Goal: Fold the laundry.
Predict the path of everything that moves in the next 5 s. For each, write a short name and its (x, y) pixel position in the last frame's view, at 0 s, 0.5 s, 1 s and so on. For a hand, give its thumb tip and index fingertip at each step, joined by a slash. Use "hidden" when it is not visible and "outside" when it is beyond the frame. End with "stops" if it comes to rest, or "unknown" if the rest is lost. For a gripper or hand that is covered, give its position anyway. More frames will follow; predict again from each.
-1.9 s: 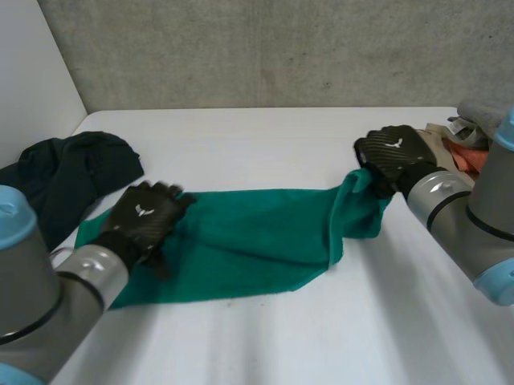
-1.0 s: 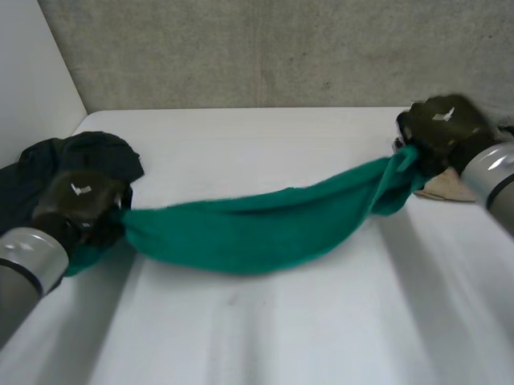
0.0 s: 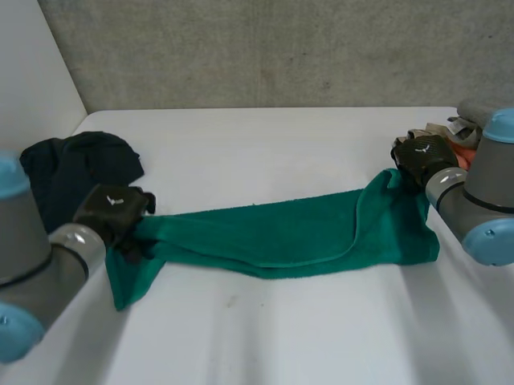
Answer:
green towel: (271, 236) (271, 238) (253, 58) (260, 193) (263, 220) (263, 220) (263, 220) (261, 204) (258, 217) (257, 208) (257, 200)
left robot hand: (135, 257)/(152, 211) (148, 242)/(156, 219) (93, 44)/(102, 28) (133, 209)/(142, 177) (121, 261)/(137, 206) (113, 279)/(132, 223) (129, 270)/(148, 217) (124, 211)/(135, 184) (134, 201)/(144, 180) (144, 209)/(154, 185) (150, 229)/(161, 202)
right robot hand: (410, 188)/(398, 169) (402, 198)/(389, 180) (451, 6)/(440, 0) (408, 186)/(393, 164) (416, 236)/(385, 193) (412, 264)/(388, 212) (399, 254)/(382, 227) (440, 184)/(424, 162) (430, 149)/(414, 131) (413, 165)/(399, 145) (405, 187)/(392, 165)

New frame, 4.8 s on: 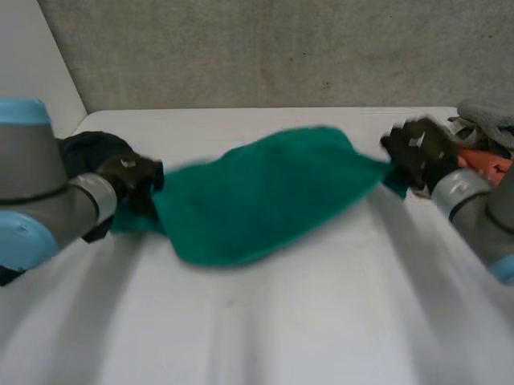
green towel: (258, 198) (256, 204) (254, 209) (259, 208) (267, 191) (268, 170) (258, 182) (249, 193) (247, 196) (247, 195) (247, 192)
left robot hand: (149, 213)/(158, 188) (151, 252)/(165, 222) (153, 290)/(171, 255) (179, 259)/(192, 235) (143, 212)/(156, 192) (79, 178)/(94, 151) (99, 203)/(114, 167) (120, 229)/(133, 183) (118, 270)/(133, 234) (138, 245)/(153, 211) (138, 230)/(151, 207)
right robot hand: (404, 181)/(391, 159) (406, 196)/(393, 174) (408, 211)/(394, 188) (412, 212)/(397, 188) (451, 171)/(437, 149) (491, 123)/(477, 104) (452, 162)/(438, 143) (413, 202)/(399, 182) (407, 212)/(391, 188) (404, 217)/(389, 194) (412, 213)/(396, 191)

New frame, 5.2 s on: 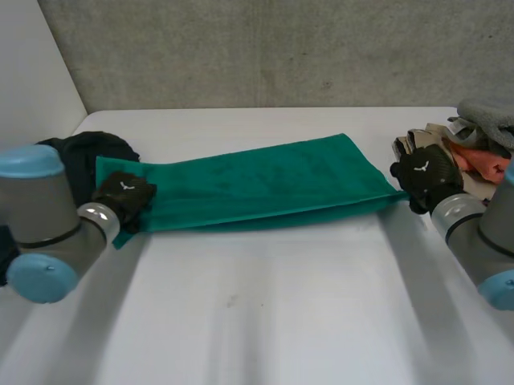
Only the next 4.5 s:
green towel: (247, 190) (266, 256) (262, 107) (258, 82) (257, 167) (256, 201) (256, 201) (258, 200) stops
left robot hand: (134, 229)/(148, 209) (117, 281)/(133, 257) (102, 137)/(110, 116) (104, 134)/(114, 106) (118, 250)/(137, 207) (125, 281)/(144, 241) (127, 258)/(141, 232) (129, 251)/(141, 229) (130, 244)/(141, 226) (131, 239)/(141, 223)
right robot hand: (417, 209)/(402, 187) (440, 247)/(420, 230) (450, 105)/(437, 86) (441, 91)/(429, 70) (421, 186)/(405, 162) (415, 226)/(396, 202) (417, 229)/(398, 206) stops

